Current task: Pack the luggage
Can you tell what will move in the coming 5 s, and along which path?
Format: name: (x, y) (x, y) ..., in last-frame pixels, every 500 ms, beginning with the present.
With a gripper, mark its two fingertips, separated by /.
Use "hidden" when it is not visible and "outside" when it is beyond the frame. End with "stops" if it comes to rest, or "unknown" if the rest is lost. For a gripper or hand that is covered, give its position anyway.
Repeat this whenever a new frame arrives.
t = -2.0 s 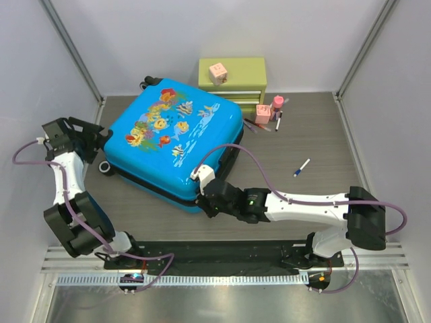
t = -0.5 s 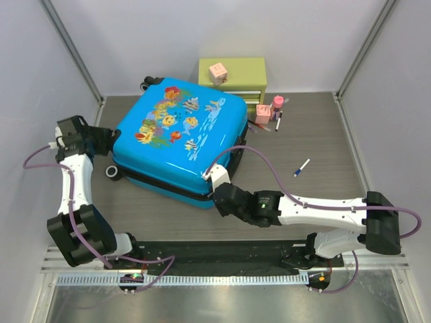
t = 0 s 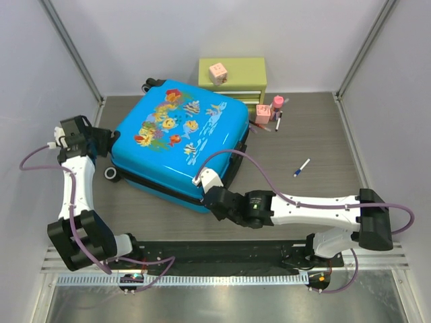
blue suitcase with fish print: (179, 144) (179, 145) (181, 145) (184, 146) (186, 147) (188, 149) (190, 151) (191, 152) (193, 153) (193, 153) (201, 153)
robot's left gripper: (108, 144)/(109, 132) (107, 146)/(108, 134) (108, 145)/(109, 133) (111, 145)/(111, 132) (114, 147)/(114, 134) (116, 149)/(116, 136) (117, 157)/(116, 144) (118, 159)/(118, 146) (121, 161)/(124, 149) (121, 159)/(125, 147) (131, 159)/(134, 147)
robot's right gripper: (212, 204)/(212, 204) (210, 205)/(210, 205) (213, 206)/(213, 205) (218, 205)/(218, 205) (213, 209)/(214, 209) (202, 212)/(202, 211) (191, 211)/(192, 211) (178, 208)/(179, 208) (165, 207)/(166, 206) (162, 208)/(164, 206) (150, 216)/(163, 188)

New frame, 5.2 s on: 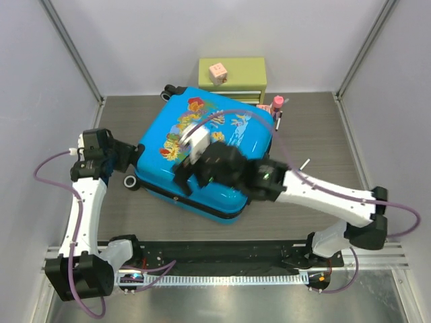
blue suitcase with fish print: (203, 153) (203, 153) (203, 153) (203, 153) (203, 153) (209, 153) (219, 156) (223, 157) stops
robot's left gripper: (131, 159)/(134, 147) (119, 157)/(132, 135) (118, 167)/(135, 150) (140, 177)/(157, 168) (149, 185)/(164, 179) (160, 190)/(177, 188) (175, 197)/(194, 201) (189, 200)/(204, 203) (202, 203)/(202, 203) (178, 198)/(178, 198) (166, 191)/(166, 191)
robot's right gripper: (174, 180)/(194, 159) (275, 144)/(298, 154) (263, 173)/(283, 184) (258, 178)/(274, 188) (257, 178)/(269, 186) (258, 175)/(261, 177) (279, 181)/(282, 184) (281, 181)/(283, 183) (281, 181)/(283, 184) (283, 181)/(286, 184) (286, 182)/(289, 184)

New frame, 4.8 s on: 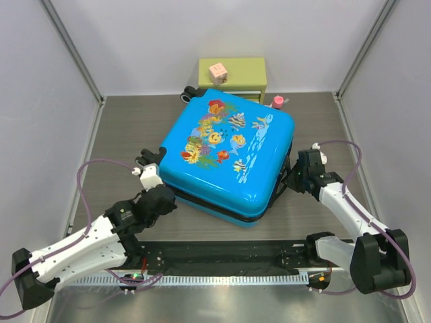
blue suitcase with fish print: (224, 157) (224, 155) (223, 150) (227, 148) (231, 148) (233, 149) (238, 152) (243, 155) (253, 156) (270, 159) (277, 158)
robot's left gripper: (172, 196)/(172, 196) (161, 189)/(161, 189) (157, 180)/(158, 179) (146, 176)/(156, 172) (131, 168)/(153, 160) (165, 137)/(184, 133) (180, 148)/(196, 150) (185, 159)/(203, 162) (197, 172)/(217, 176) (217, 183)/(237, 190) (242, 213)/(256, 225)
robot's right gripper: (285, 181)/(288, 184) (286, 181)/(289, 183) (285, 176)/(288, 178) (284, 172)/(287, 174) (293, 170)/(296, 172) (294, 172)/(297, 174) (301, 171)/(304, 173) (306, 169)/(309, 170) (308, 160)/(327, 167) (323, 156)/(345, 165) (333, 141)/(356, 151)

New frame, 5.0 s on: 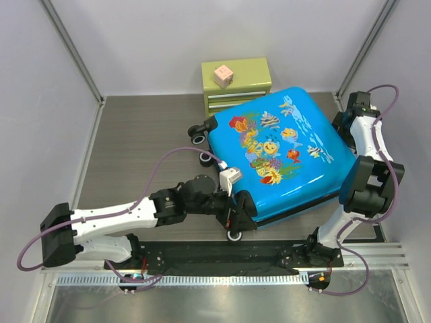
blue suitcase with fish print: (277, 158) (270, 161) (280, 160) (271, 161) (261, 162) (257, 163) stops
robot's left gripper: (242, 213)/(257, 226) (216, 178)/(233, 188) (205, 183)/(223, 190) (200, 182)/(219, 188) (196, 183)/(215, 190) (194, 180)/(214, 188) (184, 172)/(204, 175) (156, 174)/(176, 170) (156, 185)/(176, 179) (161, 188)/(180, 181) (161, 186)/(181, 181)
robot's right gripper: (331, 142)/(354, 152) (322, 146)/(344, 156) (333, 148)/(351, 163) (308, 136)/(330, 142) (307, 141)/(328, 136) (321, 119)/(345, 109) (279, 94)/(302, 88) (181, 202)/(193, 182) (188, 222)/(198, 202) (186, 247)/(199, 226) (200, 235)/(223, 226)

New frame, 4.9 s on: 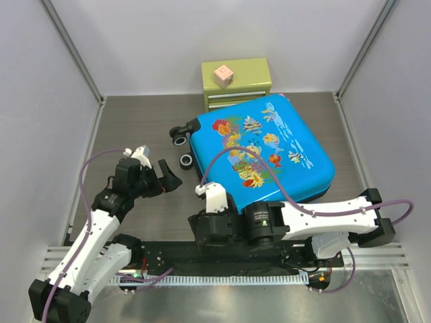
robot's left gripper: (161, 186)/(180, 181) (162, 186)/(181, 181) (163, 186)/(182, 182) (165, 185)/(183, 181) (178, 195)/(195, 195) (204, 197)/(219, 207) (208, 203)/(217, 212) (210, 206)/(219, 215) (211, 207)/(219, 216) (212, 210)/(220, 220) (212, 211)/(220, 221)
robot's right gripper: (197, 242)/(219, 230) (198, 226)/(221, 221) (201, 223)/(220, 221) (200, 222)/(217, 220) (210, 227)/(227, 224) (217, 226)/(233, 224) (218, 214)/(219, 214) (209, 225)/(228, 225) (214, 229)/(238, 228) (211, 225)/(235, 226) (211, 220)/(229, 221)

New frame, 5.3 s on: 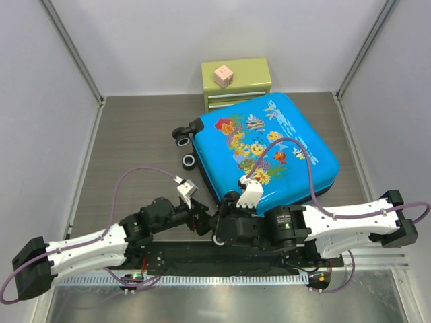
robot's left gripper: (209, 209)/(221, 221) (206, 211)/(216, 224) (210, 205)/(219, 220) (213, 204)/(220, 214) (220, 208)/(220, 209) (221, 210)/(221, 210) (226, 221)/(226, 221) (231, 228)/(231, 228) (236, 230)/(236, 230) (243, 231)/(243, 231) (247, 232)/(247, 232)
robot's right gripper: (212, 220)/(229, 221) (212, 219)/(229, 220) (212, 219)/(230, 220) (212, 219)/(230, 220) (212, 219)/(230, 220) (212, 219)/(230, 220) (211, 218)/(229, 219) (212, 218)/(230, 217) (213, 217)/(231, 216) (218, 216)/(237, 215) (221, 216)/(240, 215)

